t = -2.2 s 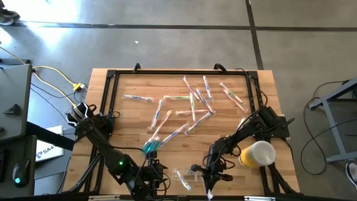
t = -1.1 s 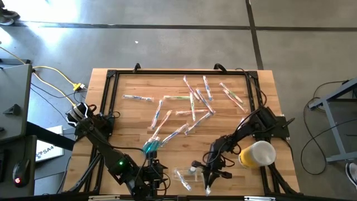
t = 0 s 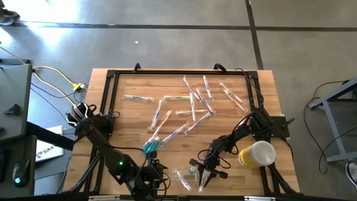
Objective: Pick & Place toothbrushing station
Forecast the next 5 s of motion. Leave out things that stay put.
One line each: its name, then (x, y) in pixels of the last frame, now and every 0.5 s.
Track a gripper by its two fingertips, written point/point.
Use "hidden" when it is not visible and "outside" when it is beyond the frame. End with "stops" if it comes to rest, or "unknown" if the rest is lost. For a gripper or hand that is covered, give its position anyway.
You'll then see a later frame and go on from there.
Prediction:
small blue mouthwash bottle: (148, 145) (148, 145) (148, 145) (148, 145) (148, 145) (148, 145) hidden hidden hidden (155, 150) (175, 166)
robot's left gripper: (167, 169)/(168, 179) (167, 169)/(168, 179) (167, 169)/(168, 179) (168, 168)/(168, 178) (156, 150)/(160, 158) (137, 137)/(144, 142) (141, 141)/(146, 146) (142, 146)/(148, 150) (142, 147)/(145, 150) (148, 145)/(150, 147) (177, 164)/(178, 168)
robot's right gripper: (204, 188)/(200, 186) (207, 189)/(200, 186) (215, 189)/(207, 187) (233, 192)/(224, 191) (226, 180)/(219, 174) (222, 178)/(216, 171) (222, 178)/(216, 171) (222, 178)/(216, 171) (222, 178)/(216, 171) (222, 178)/(216, 171) (209, 168)/(205, 160)

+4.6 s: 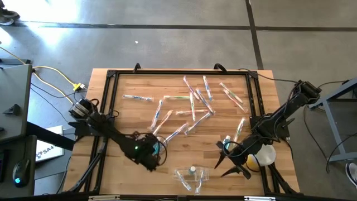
small blue mouthwash bottle: (155, 150) (180, 170) (183, 178) (184, 179) (185, 178) (185, 178) (186, 178) (187, 178) (187, 179) (192, 181) (194, 180)
robot's left gripper: (151, 144)/(153, 147) (180, 168)/(181, 173) (182, 180)/(182, 185) (182, 182)/(181, 186) (184, 178)/(184, 182) (184, 178)/(184, 182) (184, 178)/(183, 182) (185, 178)/(184, 183) (186, 173)/(186, 184) (179, 178)/(177, 191) (164, 163)/(166, 176)
robot's right gripper: (220, 176)/(214, 168) (206, 172)/(203, 165) (197, 177)/(195, 171) (195, 182)/(192, 176) (191, 180)/(188, 175) (191, 180)/(189, 178) (192, 180)/(190, 178) (193, 181)/(191, 179) (194, 181)/(192, 179) (199, 182)/(198, 179) (201, 181)/(199, 178)

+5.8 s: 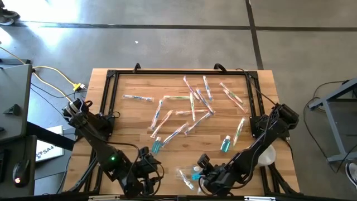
small blue mouthwash bottle: (197, 176) (195, 178) (193, 176) stops
robot's left gripper: (161, 163)/(163, 176) (161, 163)/(163, 176) (161, 163)/(164, 176) (161, 163)/(164, 176) (161, 163)/(163, 176) (160, 163)/(162, 176) (157, 161)/(158, 174) (152, 151)/(153, 163) (152, 145)/(154, 157) stops
robot's right gripper: (203, 177)/(201, 174) (201, 177)/(199, 174) (202, 177)/(198, 173) (200, 176)/(197, 172) (201, 166)/(200, 160) (215, 138)/(218, 132) (221, 132)/(229, 127) (227, 134)/(234, 131) (224, 139)/(229, 138) (222, 140)/(227, 139) (224, 145)/(229, 144)

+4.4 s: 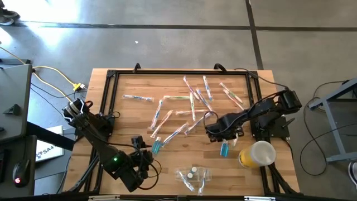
small teal mouthwash bottle: (224, 148) (224, 150) (224, 151) (224, 150) (215, 143) (202, 166) (194, 179) (197, 177) stops
robot's left gripper: (152, 146)/(153, 158) (152, 147)/(154, 159) (152, 147)/(154, 158) (152, 146)/(154, 158) (153, 147)/(155, 159) (155, 152)/(157, 164) stops
robot's right gripper: (221, 140)/(227, 139) (224, 144)/(229, 144) (222, 145)/(225, 145) (221, 143)/(224, 142) (209, 137)/(211, 135) (194, 164)/(194, 160) (194, 182)/(194, 178) (194, 179)/(194, 174) (197, 173)/(198, 169) (197, 174)/(197, 171) (193, 177)/(193, 173)

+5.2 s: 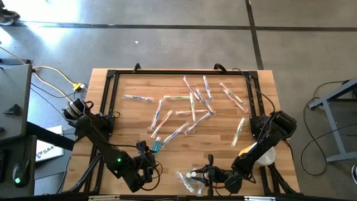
wrapped blue toothbrush: (138, 98) (138, 98) (138, 98) (138, 98) (138, 98) (138, 98) (138, 98) (138, 98) (138, 99) (139, 105) (148, 123)
robot's left gripper: (157, 152)/(159, 164) (157, 152)/(159, 164) (156, 153)/(157, 165) (148, 128)/(151, 138) (140, 99)/(143, 108) (142, 95)/(144, 104) (143, 95)/(146, 103) (142, 93)/(145, 101) (140, 101)/(143, 105) (141, 106)/(141, 106) (155, 116)/(155, 116)
robot's right gripper: (192, 176)/(192, 173) (193, 182)/(193, 173) (196, 180)/(196, 168) (199, 181)/(198, 170) (199, 182)/(199, 171) (199, 182)/(199, 171) (195, 175)/(196, 165) (189, 175)/(190, 165) (191, 180)/(191, 170) stops

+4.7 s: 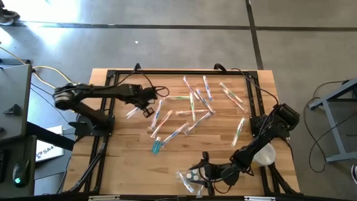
wrapped blue toothbrush: (139, 108) (154, 133) (168, 158) (179, 174) (184, 174) (185, 172) (187, 171) stops
robot's left gripper: (145, 104)/(145, 104) (158, 137)/(158, 137) (173, 180)/(173, 180) (184, 174)/(184, 174) (185, 174)/(185, 174) (184, 173)/(184, 175) (183, 170)/(183, 177) (183, 169)/(183, 178) (182, 168)/(181, 176) (171, 157)/(172, 165) (153, 123)/(157, 129)
robot's right gripper: (190, 180)/(189, 169) (188, 172)/(189, 161) (191, 167)/(194, 157) (195, 168)/(198, 157) (198, 169)/(201, 159) (198, 169)/(201, 158) (198, 169)/(201, 158) (198, 168)/(201, 158) (199, 165)/(204, 155) (207, 163)/(212, 154) (205, 160)/(210, 151)

